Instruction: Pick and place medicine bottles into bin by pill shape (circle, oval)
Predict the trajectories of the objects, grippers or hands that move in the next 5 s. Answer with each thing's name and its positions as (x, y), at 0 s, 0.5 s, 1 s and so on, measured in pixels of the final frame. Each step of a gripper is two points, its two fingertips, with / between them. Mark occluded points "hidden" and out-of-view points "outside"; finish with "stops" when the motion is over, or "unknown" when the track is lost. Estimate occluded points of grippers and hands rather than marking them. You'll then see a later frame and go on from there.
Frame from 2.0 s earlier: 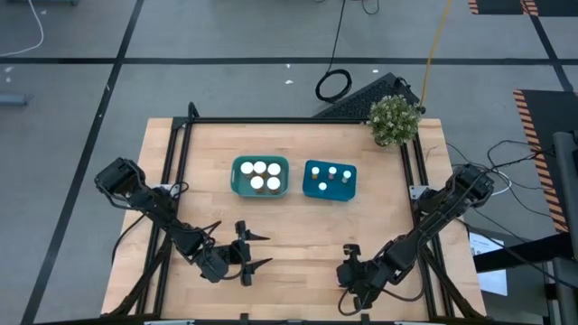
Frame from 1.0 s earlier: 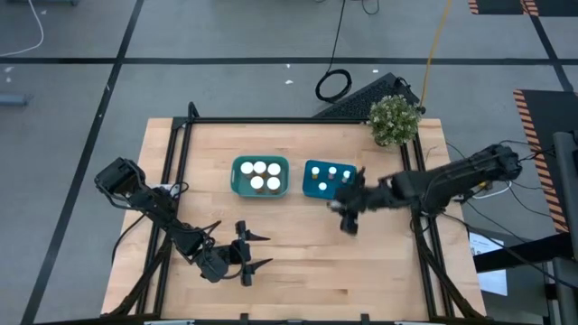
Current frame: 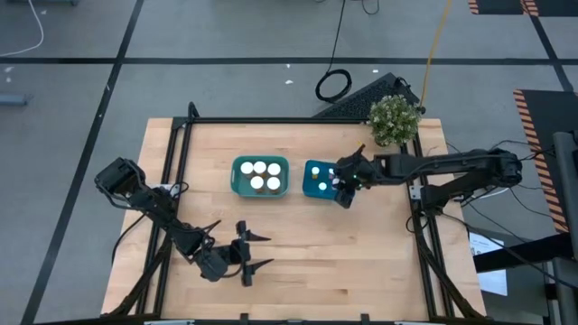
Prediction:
robot's left gripper: (271, 240)/(274, 259) (272, 240)/(274, 258) (272, 240)/(274, 258) (272, 239)/(274, 258) (272, 239)/(274, 258) (261, 219)/(265, 239) (267, 195)/(273, 214) (268, 190)/(274, 208) (258, 191)/(264, 208) (245, 188)/(249, 206) (241, 182)/(246, 200)
robot's right gripper: (332, 185)/(335, 179) (333, 186)/(335, 180) (333, 186)/(336, 180) (333, 186)/(336, 180) (330, 184)/(334, 177) (335, 188)/(336, 180) (343, 194)/(343, 192) (350, 200)/(350, 200) (354, 204)/(354, 204) (355, 206)/(355, 206) (358, 207)/(358, 207)

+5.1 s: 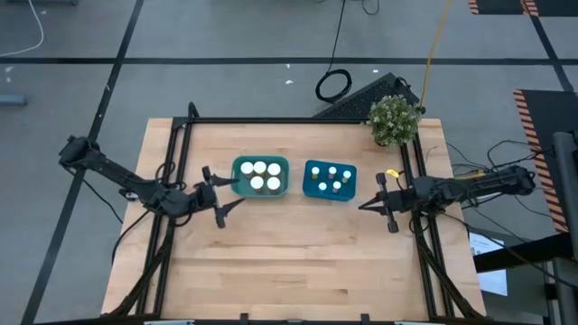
robot's left gripper: (241, 181)/(246, 199) (237, 176)/(242, 193) (233, 174)/(238, 191) (233, 189)/(234, 195) (229, 201)/(229, 201) (223, 203)/(223, 203) (222, 201)/(222, 201) (224, 196)/(224, 196) (226, 197)/(226, 197) (227, 195)/(227, 195) (229, 191)/(229, 192)

